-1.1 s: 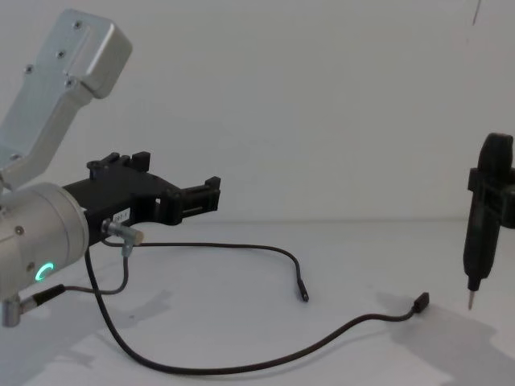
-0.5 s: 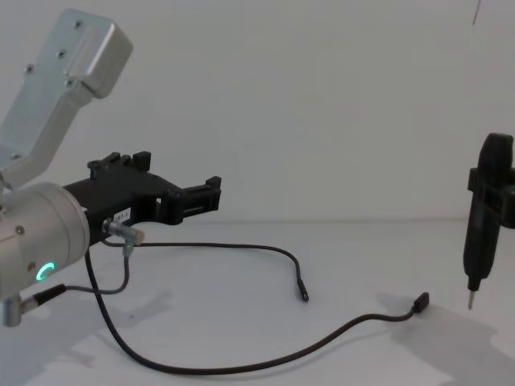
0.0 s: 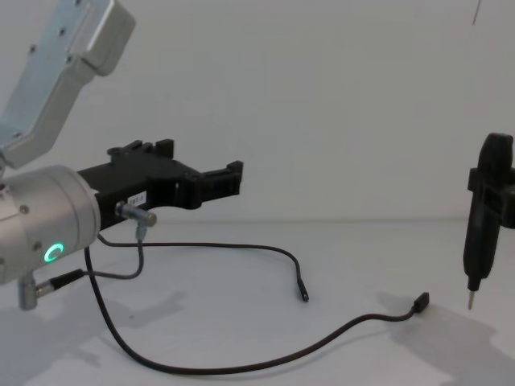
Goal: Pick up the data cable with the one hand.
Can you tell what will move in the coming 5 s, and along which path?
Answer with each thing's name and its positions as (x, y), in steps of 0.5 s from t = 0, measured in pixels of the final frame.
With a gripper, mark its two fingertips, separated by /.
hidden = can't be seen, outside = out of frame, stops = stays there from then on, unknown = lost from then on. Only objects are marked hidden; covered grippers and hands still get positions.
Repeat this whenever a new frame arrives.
black data cable: (235, 312) (235, 312) (235, 312) (235, 312) (235, 312) (235, 312) (237, 314) (230, 311) (224, 309) (217, 307) (214, 307)
black tester pen: (486, 216) (486, 216) (486, 216) (486, 216) (486, 216) (486, 216) (486, 216) (484, 209) (482, 203) (480, 196) (447, 157)
left gripper: (166, 149)/(236, 177) (224, 169)/(292, 200) (272, 212)/(336, 254) (298, 250)/(360, 303) (317, 274)/(377, 329) (334, 298)/(378, 343) (356, 326)/(374, 345) (343, 320)/(357, 335) (330, 314)/(340, 325) (316, 307)/(323, 315) (313, 306)/(320, 314)
right gripper: (475, 182)/(496, 177) (475, 182)/(496, 177) (475, 182)/(496, 177) (475, 182)/(496, 177) (475, 182)/(496, 177) (475, 182)/(496, 177) (475, 182)/(496, 177) (473, 175)/(494, 171) (470, 169)/(492, 165) (468, 162)/(490, 159) (438, 122)/(460, 120)

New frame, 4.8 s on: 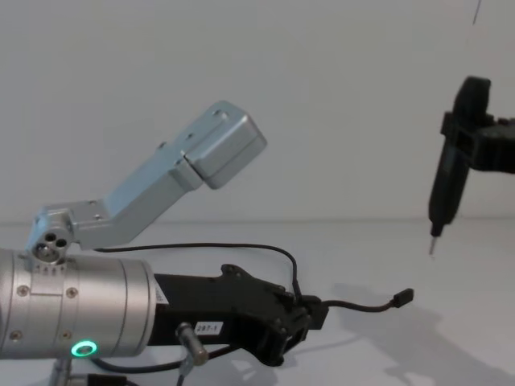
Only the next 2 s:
black tester pen: (457, 160) (432, 152) (437, 179) (434, 195) (431, 208)
right gripper: (447, 125)/(469, 124) (423, 117)/(446, 115) (427, 144)/(449, 141) (424, 162)/(446, 159) (422, 176)/(443, 173)

